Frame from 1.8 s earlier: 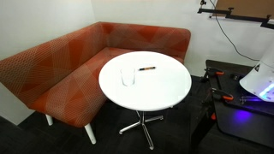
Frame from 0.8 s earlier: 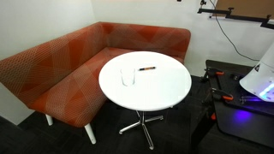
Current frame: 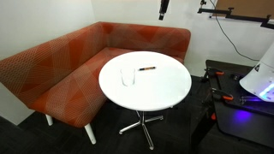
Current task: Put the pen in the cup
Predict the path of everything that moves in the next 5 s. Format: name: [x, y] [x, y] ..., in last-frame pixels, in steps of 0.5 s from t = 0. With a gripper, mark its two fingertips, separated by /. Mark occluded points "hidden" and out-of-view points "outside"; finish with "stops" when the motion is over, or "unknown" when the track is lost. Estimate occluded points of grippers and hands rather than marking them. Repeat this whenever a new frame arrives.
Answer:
gripper: [160, 13]/[160, 19] [154, 24]/[155, 30] [152, 25]/[153, 32] [149, 34]/[151, 41] [145, 44]/[148, 52] [144, 53]/[146, 60] [142, 58]/[144, 65] [140, 61]/[142, 67] [140, 63]/[142, 69] [142, 64]/[144, 71] [143, 66]/[144, 70]

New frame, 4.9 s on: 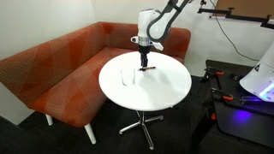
orange and black pen: [147, 69] [147, 69] [147, 69] [146, 66] [149, 61] [152, 55] [152, 54] [148, 54] [144, 53] [141, 51] [138, 50]
gripper: [142, 66]/[144, 70] [144, 68]/[144, 70] [144, 68]/[144, 69] [142, 65]/[143, 66] [145, 61]/[146, 62] [148, 54]/[148, 54] [148, 55]/[148, 55] [144, 54]/[145, 54] [141, 52]/[142, 53] [138, 49]/[139, 50] [136, 49]/[137, 50]

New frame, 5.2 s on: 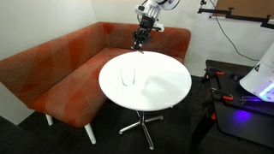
orange and black pen: [137, 50] [136, 50] [131, 51] [129, 54] [126, 57] [124, 61] [124, 63] [127, 70] [130, 76] stops
gripper: [136, 49]/[137, 50] [135, 49]/[137, 50] [129, 49]/[132, 50] [125, 50]/[127, 51] [123, 52]/[126, 53] [122, 57]/[124, 58] [122, 61]/[124, 62] [121, 62]/[126, 63] [117, 58]/[130, 61] [116, 51]/[131, 55] [117, 46]/[133, 50]

